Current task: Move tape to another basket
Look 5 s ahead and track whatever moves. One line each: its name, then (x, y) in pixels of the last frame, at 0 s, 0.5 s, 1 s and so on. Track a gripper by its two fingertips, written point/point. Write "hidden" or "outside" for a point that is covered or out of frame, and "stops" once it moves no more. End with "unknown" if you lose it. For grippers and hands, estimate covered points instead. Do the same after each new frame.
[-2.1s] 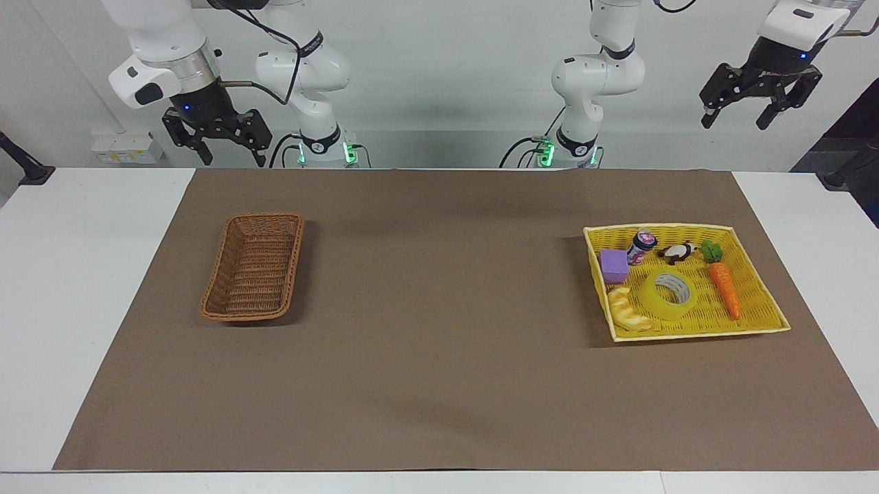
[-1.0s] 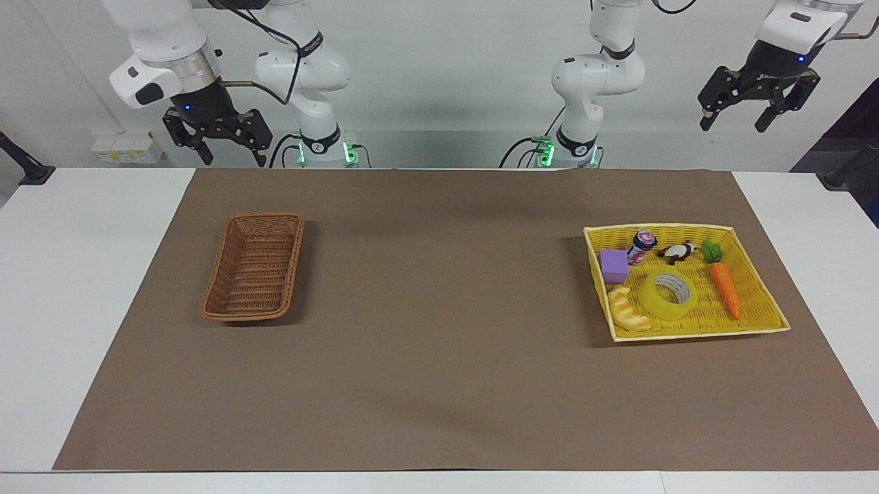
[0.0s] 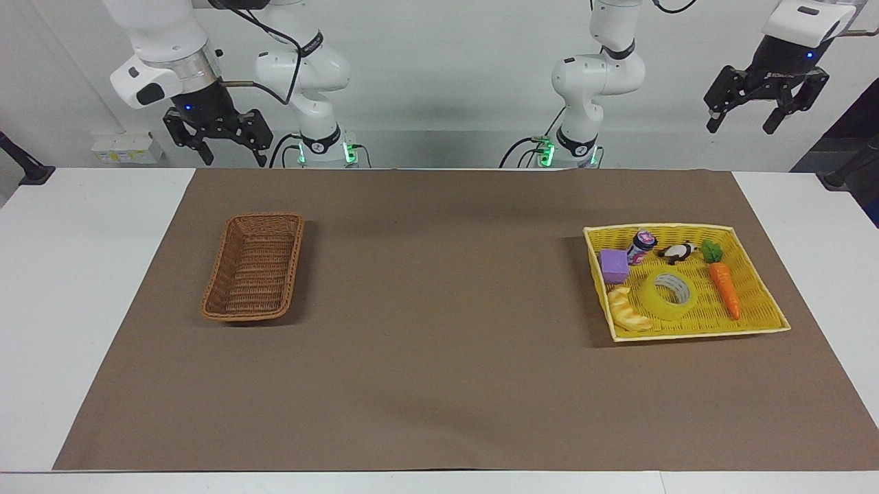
yellow tape roll: (669, 294) (669, 294) (669, 294) (669, 294) (669, 294) (669, 294) (669, 294) (672, 293) (675, 291) (613, 286) (532, 271)
robot's left gripper: (715, 130)/(768, 130) (717, 165)/(769, 167) (714, 223)/(762, 225) (689, 253)/(733, 255) (683, 278)/(723, 278) (677, 290)/(715, 290) (672, 292)/(703, 292) (687, 297)/(696, 297) (692, 292)/(701, 293) (626, 292)/(635, 293) (542, 279)/(550, 282)
robot's right gripper: (212, 161)/(261, 163) (213, 161)/(262, 163) (213, 161)/(262, 163) (213, 161)/(263, 162) (214, 161)/(263, 162) (214, 161)/(264, 162) (218, 162)/(267, 163) (227, 175)/(274, 176) (250, 182)/(297, 181) (283, 181)/(327, 176) (330, 194)/(370, 185)

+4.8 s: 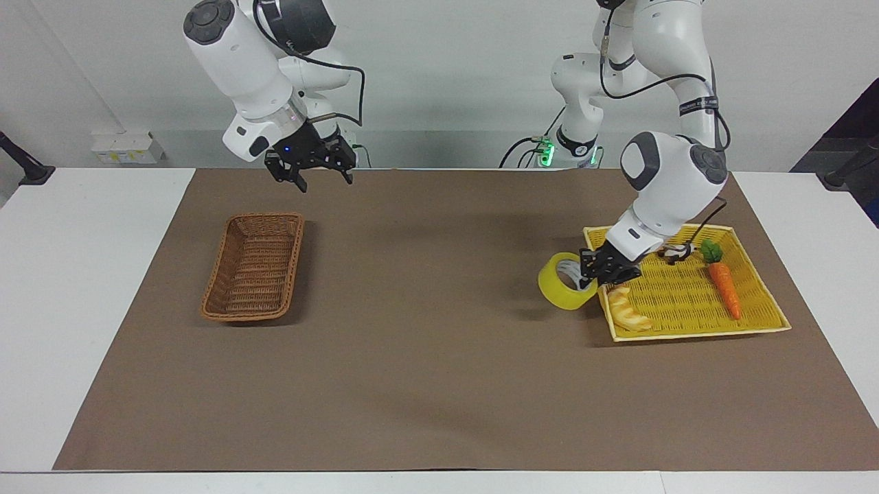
yellow tape roll: (567, 280) (487, 259) (451, 244) (440, 233) (434, 226) (434, 226) (434, 226) (434, 226) (436, 222) stops
robot's left gripper: (581, 287)/(590, 290) (500, 268)/(508, 272) (462, 253)/(469, 257) (451, 243)/(458, 246) (445, 235)/(452, 238) (445, 234)/(452, 237) (445, 234)/(452, 237) (445, 234)/(452, 237) (440, 230)/(458, 238) (441, 228)/(471, 242) (459, 233)/(489, 248)
robot's right gripper: (307, 188)/(349, 180) (363, 203)/(399, 192) (399, 212)/(430, 205) (403, 224)/(432, 216) (406, 229)/(436, 220) (420, 226)/(439, 220) (422, 226)/(438, 221) (422, 226)/(438, 221) (423, 226)/(438, 222) (431, 224)/(431, 224) (431, 224)/(431, 224)

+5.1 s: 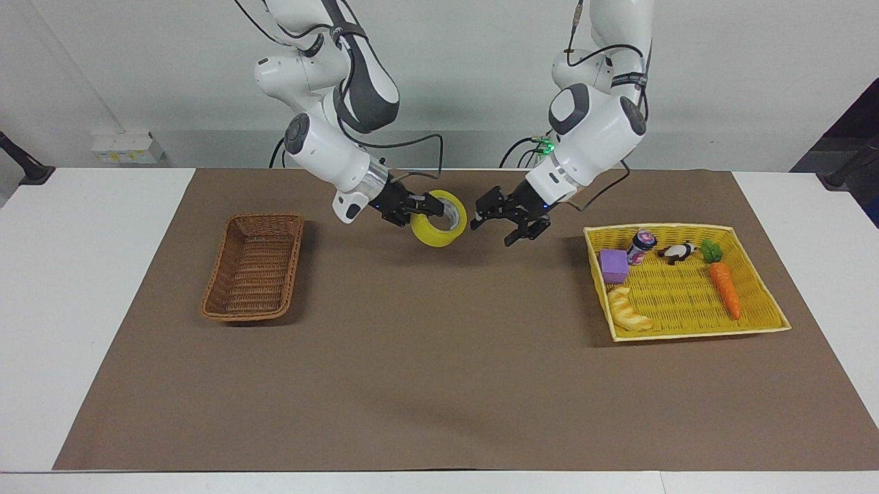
yellow tape roll: (438, 218) (402, 213) (338, 208) (280, 214) (242, 222) (234, 238) (240, 255) (248, 260) (242, 264) stops
robot's left gripper: (474, 229)/(505, 244) (575, 221)/(616, 231) (666, 187)/(719, 193) (686, 159)/(741, 164) (698, 147)/(751, 151) stops
robot's right gripper: (430, 224)/(430, 224) (394, 218)/(394, 218) (333, 215)/(333, 215) (269, 221)/(269, 221) (228, 227)/(228, 227) (221, 246)/(221, 246) (229, 263)/(229, 263) (235, 269)/(242, 265) (216, 272)/(250, 251) (210, 268)/(247, 246) (194, 254)/(237, 232)

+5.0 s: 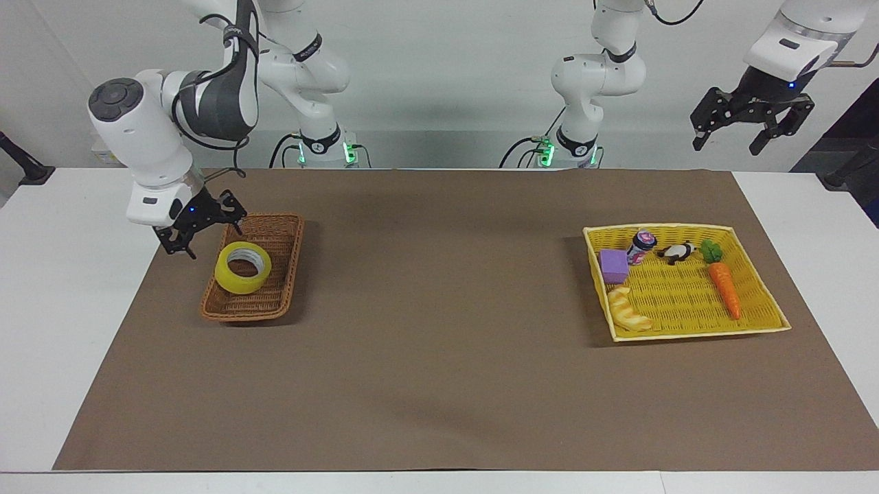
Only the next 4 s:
robot's right gripper: (194, 254)/(237, 232) (193, 233)/(242, 221) (193, 201)/(243, 199) (205, 173)/(255, 173) (201, 168)/(252, 167) (201, 168)/(252, 168) (198, 165)/(249, 165) stops

